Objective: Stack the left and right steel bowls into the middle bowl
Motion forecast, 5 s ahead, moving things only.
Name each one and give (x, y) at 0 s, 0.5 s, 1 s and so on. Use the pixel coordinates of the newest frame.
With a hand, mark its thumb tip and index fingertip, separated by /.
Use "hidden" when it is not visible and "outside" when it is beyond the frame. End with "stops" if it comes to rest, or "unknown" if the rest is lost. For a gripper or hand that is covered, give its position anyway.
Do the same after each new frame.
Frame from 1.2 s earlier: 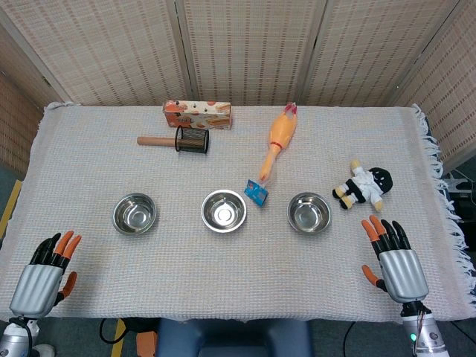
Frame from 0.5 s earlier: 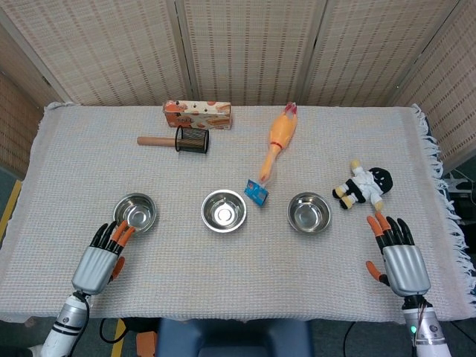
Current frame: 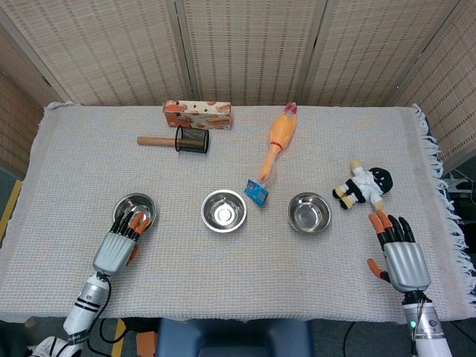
steel bowl: (135, 213) (135, 213) (141, 207) (181, 197) (216, 205) (227, 210) stops
steel bowl: (309, 213) (309, 213) (309, 213) (309, 213) (309, 213) (309, 213) (309, 213) (309, 213) (292, 212) (246, 203) (229, 209)
left hand: (137, 246)/(149, 219) (134, 226)/(135, 202) (134, 215)/(132, 193) (170, 206)/(173, 183) (207, 205)/(210, 187) (203, 213)/(211, 199) (141, 239)/(151, 212) (98, 252)/(103, 218) (91, 254)/(93, 219) (86, 252)/(88, 217) (81, 252)/(82, 217)
right hand: (369, 260)/(370, 215) (367, 262)/(367, 217) (366, 263)/(367, 218) (367, 263)/(367, 218) (370, 262)/(372, 216) (365, 264)/(364, 219) (336, 255)/(327, 218) (311, 240)/(303, 201) (296, 225)/(290, 194) (251, 213)/(244, 185) (237, 226)/(221, 194)

